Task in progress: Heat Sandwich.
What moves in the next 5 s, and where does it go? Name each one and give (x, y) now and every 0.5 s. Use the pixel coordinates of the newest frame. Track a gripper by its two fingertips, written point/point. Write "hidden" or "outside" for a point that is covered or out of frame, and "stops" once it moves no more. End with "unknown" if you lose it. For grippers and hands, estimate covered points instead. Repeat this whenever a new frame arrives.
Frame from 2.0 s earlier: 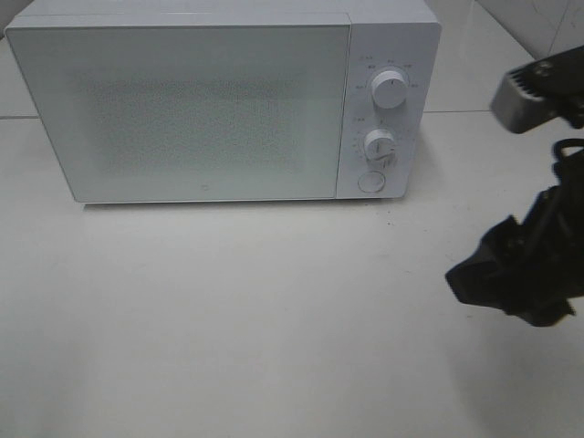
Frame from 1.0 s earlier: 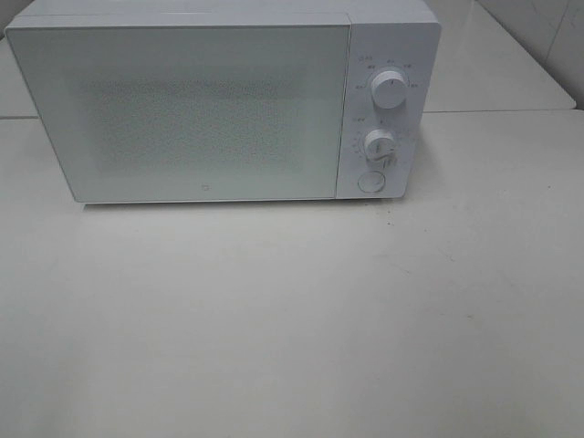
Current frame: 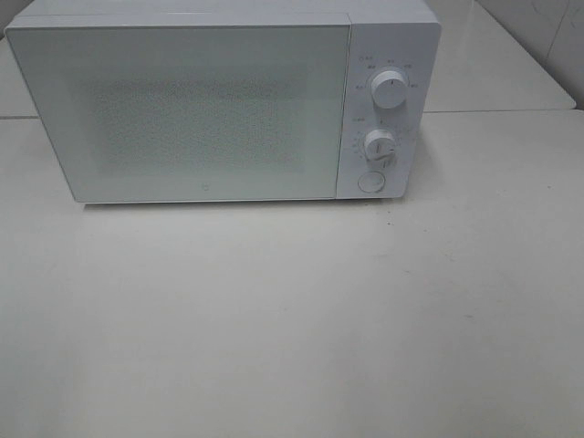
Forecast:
black gripper: outside outside outside outside outside (558, 73)/(582, 82) (535, 114)/(582, 120) (474, 154)/(544, 162) (426, 173)/(497, 179) (406, 173)/(476, 180) (404, 174)/(468, 193)

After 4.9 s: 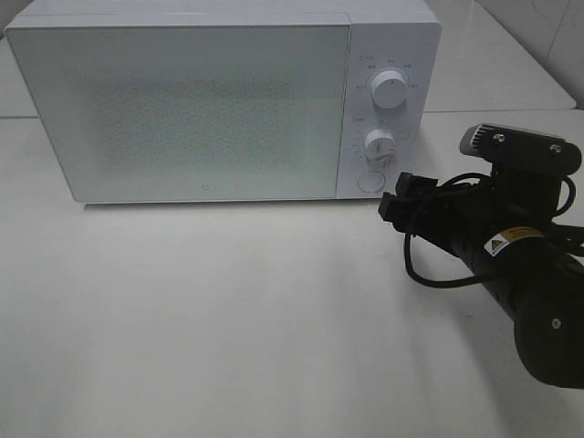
white microwave door: (192, 113) (192, 113) (192, 113) (192, 113) (192, 113) (192, 113) (192, 113) (192, 113) (192, 113) (192, 113) (185, 139)
black gripper: (404, 176)/(473, 188) (405, 164)/(449, 214) (409, 178)/(412, 239) (408, 210)/(409, 217) (399, 218)/(400, 225) (387, 208)/(388, 215) (372, 191)/(372, 197) (370, 183)/(370, 189) (371, 179)/(371, 184) stops

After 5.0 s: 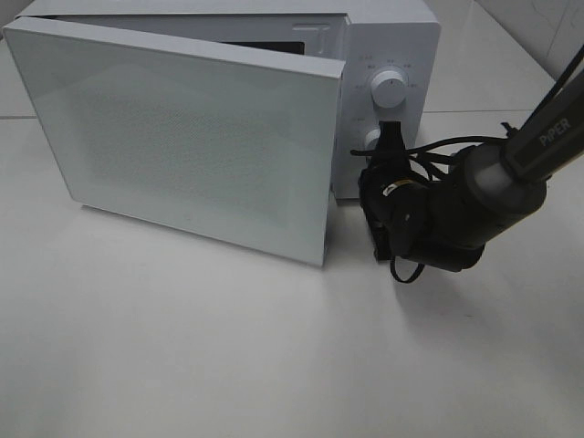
white microwave door: (185, 139) (131, 184) (96, 213) stops
black gripper: (368, 178)/(368, 183) (368, 178)/(368, 183) (367, 178)/(367, 183) (369, 179)/(369, 185) (374, 186)/(374, 191) (379, 192)/(379, 197) (398, 193)/(392, 211) (418, 195)/(405, 225) (438, 196)/(418, 239) (439, 203)/(427, 264) (440, 210)/(436, 290)

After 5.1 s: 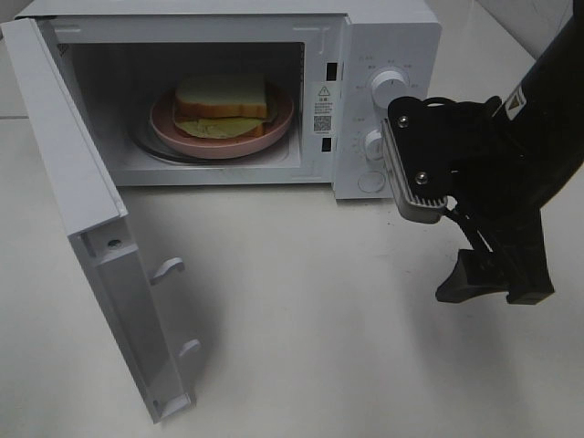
black gripper: (440, 212)/(438, 295) (438, 199)/(440, 282) (398, 167)/(402, 242) (340, 141)/(343, 210) (305, 127)/(307, 193) (270, 113)/(270, 176) (249, 109)/(249, 169) (239, 111)/(237, 168) (240, 137)/(240, 156) (240, 143)/(240, 154) (241, 143)/(242, 154)

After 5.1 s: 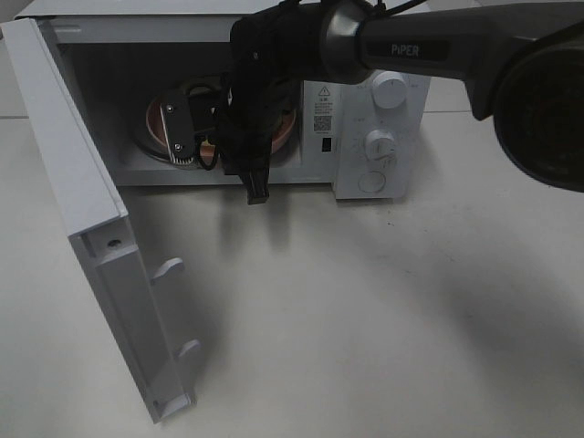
pink plate: (222, 123) (222, 129) (214, 139) (225, 144) (253, 158) (298, 174) (344, 191) (393, 204) (458, 200) (529, 181) (582, 173)
sandwich: (223, 110) (222, 116) (213, 124) (223, 129) (250, 141) (294, 156) (341, 171) (390, 183) (456, 180) (534, 162) hidden
black gripper: (242, 143)/(243, 154) (248, 147)/(250, 157) (248, 157)/(252, 166) (268, 161)/(272, 171) (305, 174)/(309, 184) (361, 191)/(365, 203) (419, 209)/(423, 221) (480, 223)/(484, 235) (544, 218)/(548, 231) (582, 196)/(582, 209) (582, 201)/(582, 213)

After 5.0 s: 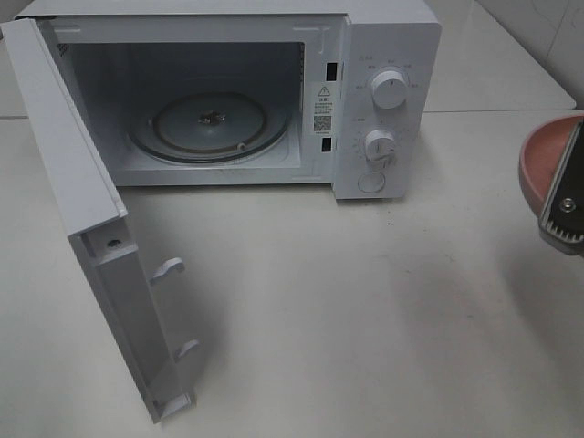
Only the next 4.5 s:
pink plate: (582, 173) hidden hidden (582, 222) (582, 214) hidden (582, 283) (582, 299) stops
black gripper: (582, 201)/(582, 213) (582, 213)/(582, 224) (582, 231)/(582, 241) (582, 249)/(582, 259) (582, 236)/(582, 245) (582, 253)/(582, 261) (582, 276)/(582, 284) (578, 294)/(573, 302) (579, 295)/(566, 308) (582, 292)/(561, 310)

